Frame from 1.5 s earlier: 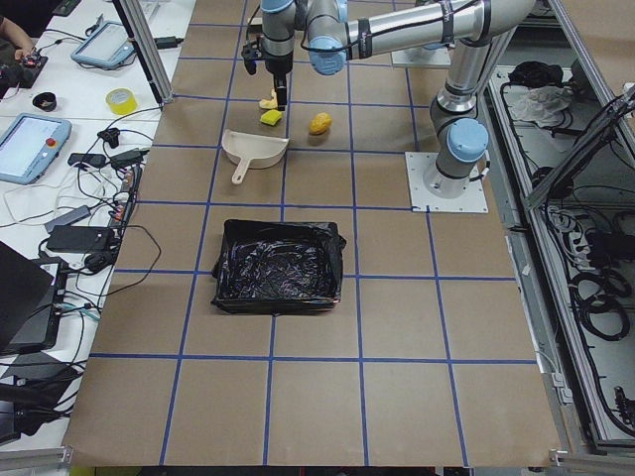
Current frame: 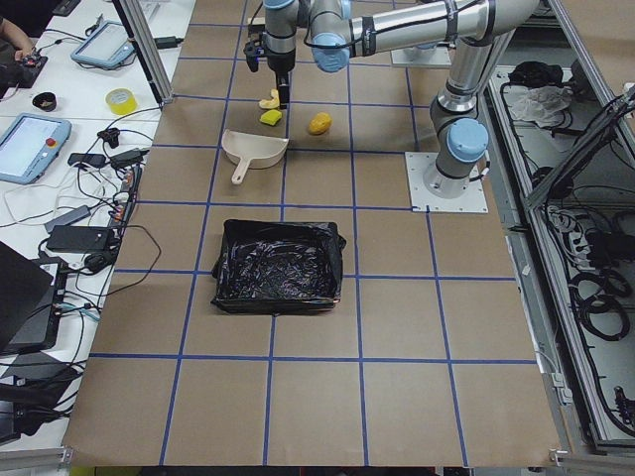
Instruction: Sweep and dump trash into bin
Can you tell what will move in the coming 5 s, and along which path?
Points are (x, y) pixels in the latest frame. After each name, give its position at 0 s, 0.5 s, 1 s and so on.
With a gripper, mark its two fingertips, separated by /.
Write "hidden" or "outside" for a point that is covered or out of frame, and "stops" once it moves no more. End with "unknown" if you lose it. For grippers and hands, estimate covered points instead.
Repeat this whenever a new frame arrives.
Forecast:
hand brush with black bristles: (277, 27) (277, 27) (277, 27) (277, 27) (277, 27) (277, 27) (272, 21) (270, 25) (271, 37) (271, 48) (271, 63)
robot's right gripper: outside (300, 2)/outside (306, 13)/(301, 2) (306, 17)/(302, 5) (303, 18)/(300, 8) (302, 16)/(301, 12) (300, 11)/(299, 7) (294, 23)/(294, 19) (295, 29)/(295, 25) (301, 46)/(301, 42) (310, 70)/(310, 66)

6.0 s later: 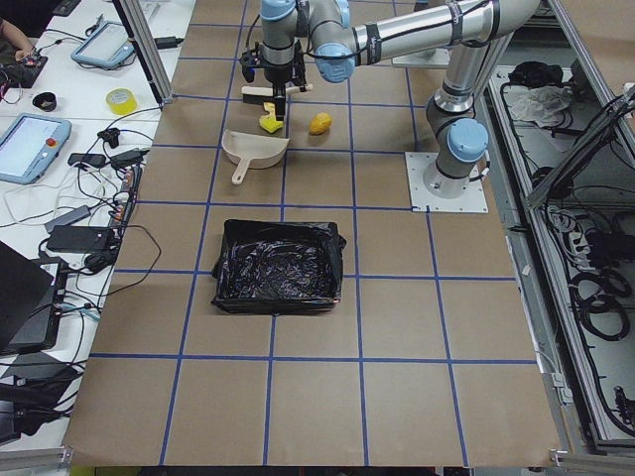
robot's left gripper: (280, 120)/(279, 99) (279, 125)/(278, 103) (277, 134)/(276, 112) (272, 147)/(274, 123) (264, 163)/(271, 139) (258, 166)/(267, 142) (250, 167)/(262, 144) (228, 171)/(254, 160) (222, 169)/(250, 168) (224, 174)/(252, 174) (228, 176)/(253, 177)

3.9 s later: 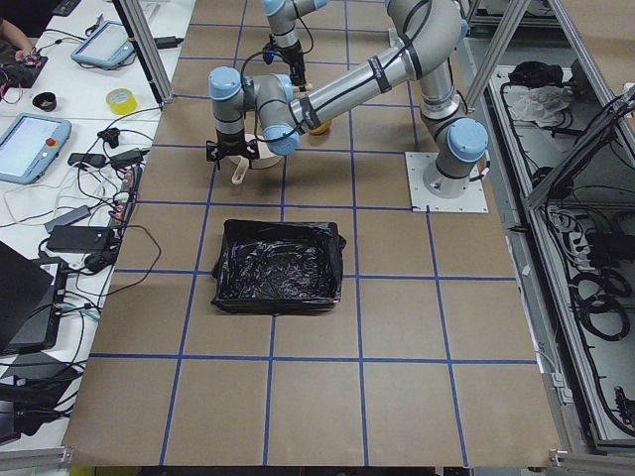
hand brush with black bristles: (272, 94) (272, 94) (272, 94) (271, 97) (270, 103) hidden hidden hidden (270, 89) (282, 69) (294, 48)
robot's left gripper: (222, 168)/(250, 166) (224, 173)/(251, 174) (228, 176)/(253, 176) (237, 177)/(247, 177) (239, 174)/(249, 174) stops
robot's right gripper: (303, 92)/(304, 88) (303, 92)/(305, 87) (304, 92)/(305, 88) (305, 93)/(306, 89) (305, 100)/(307, 96) (297, 108)/(298, 104) (292, 117)/(294, 114) (290, 114)/(292, 111) (297, 82)/(299, 78) (294, 46)/(296, 42) (322, 42)/(324, 38)

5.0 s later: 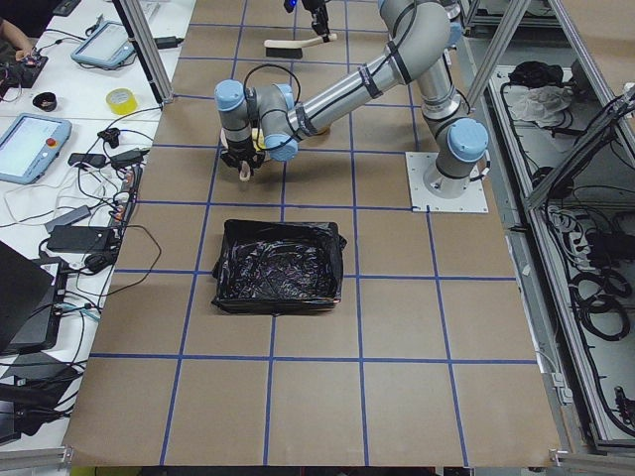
beige dustpan: (251, 146) (266, 148) (281, 151) (292, 149) (303, 147) (305, 147) (305, 147) (305, 147) (305, 147) (303, 147) (299, 146)
hand brush with black bristles: (295, 47) (312, 59) (329, 72) (332, 84) (335, 95) hidden hidden (304, 99) (288, 76) (271, 46) (264, 18)
yellow sponge piece: (257, 140) (270, 145) (283, 150) (293, 147) (303, 145) (305, 145) (305, 145) (305, 145) (305, 145) (305, 145) hidden
curved croissant piece: (255, 133) (270, 138) (284, 143) hidden hidden hidden hidden hidden hidden hidden hidden
orange-yellow bread roll: (319, 124) hidden hidden hidden (319, 124) (319, 126) (318, 135) (317, 137) (317, 137) (316, 136) (313, 134)
robot's left gripper: (243, 174)/(253, 174) (248, 175)/(258, 175) (266, 174)/(276, 175) (288, 172)/(297, 172) stops
robot's right gripper: (326, 43)/(327, 38) (352, 58)/(352, 53) (360, 66)/(361, 61) (370, 80)/(370, 75) (372, 100)/(373, 95) (363, 113)/(363, 109) (350, 119)/(351, 115) (344, 107)/(345, 103) (325, 77)/(326, 73) (300, 40)/(301, 36) (295, 16)/(295, 12)

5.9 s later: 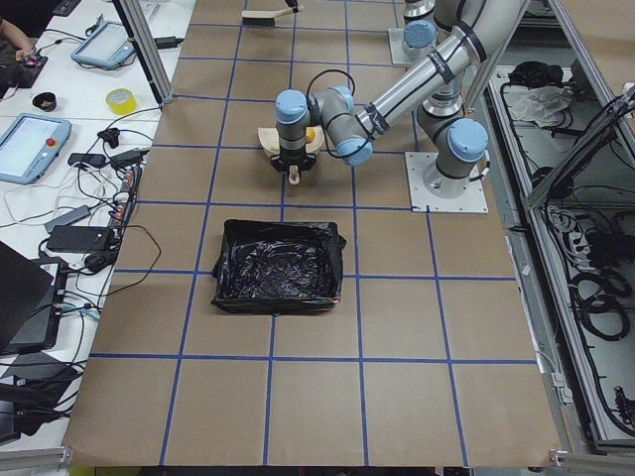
beige dustpan: (291, 145) (285, 148) (279, 152) (275, 166) (272, 180) (274, 205) (281, 242) (288, 278) (290, 283) (293, 289) (295, 295)
yellow sponge piece: hidden hidden hidden hidden (286, 193) (290, 212) (298, 248) (306, 284) (299, 287) (293, 289) (286, 292)
curved croissant piece: hidden hidden (277, 153) (276, 167) (274, 182) (277, 208) (284, 245) (291, 282) (287, 281) (284, 280) (281, 279)
orange-yellow bread roll: (307, 134) hidden hidden hidden (289, 159) (292, 177) (300, 211) (307, 245) hidden hidden hidden
robot's left gripper: (290, 176)/(300, 175) (289, 181)/(299, 180) (289, 186)/(299, 184) (287, 195)/(298, 192) (293, 213)/(305, 209) (307, 253)/(319, 248) (321, 298)/(333, 291) (325, 320)/(337, 313) (327, 327)/(340, 320) (322, 327)/(336, 321) (295, 323)/(310, 320)
robot's right gripper: (296, 12)/(296, 9) (297, 16)/(297, 12) (293, 15)/(292, 4) outside outside outside outside stops

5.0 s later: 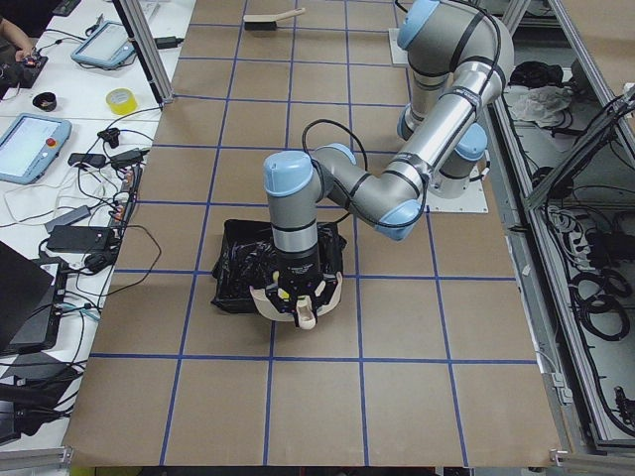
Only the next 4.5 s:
beige dustpan: (296, 296) (283, 290) (271, 285) (268, 278) (268, 271) (259, 259) (252, 224) (249, 186) (248, 155) (247, 123)
yellow sponge piece: (286, 293) hidden hidden hidden hidden (256, 282) (260, 286) stops
robot's left gripper: (291, 321)/(307, 319) (256, 295)/(273, 295) (253, 284)/(269, 284) (251, 272)/(267, 272) (251, 268)/(266, 268) (239, 257)/(255, 258) (224, 224)/(239, 227) (225, 183)/(238, 186) (235, 154)/(247, 155) (244, 146)/(254, 147)

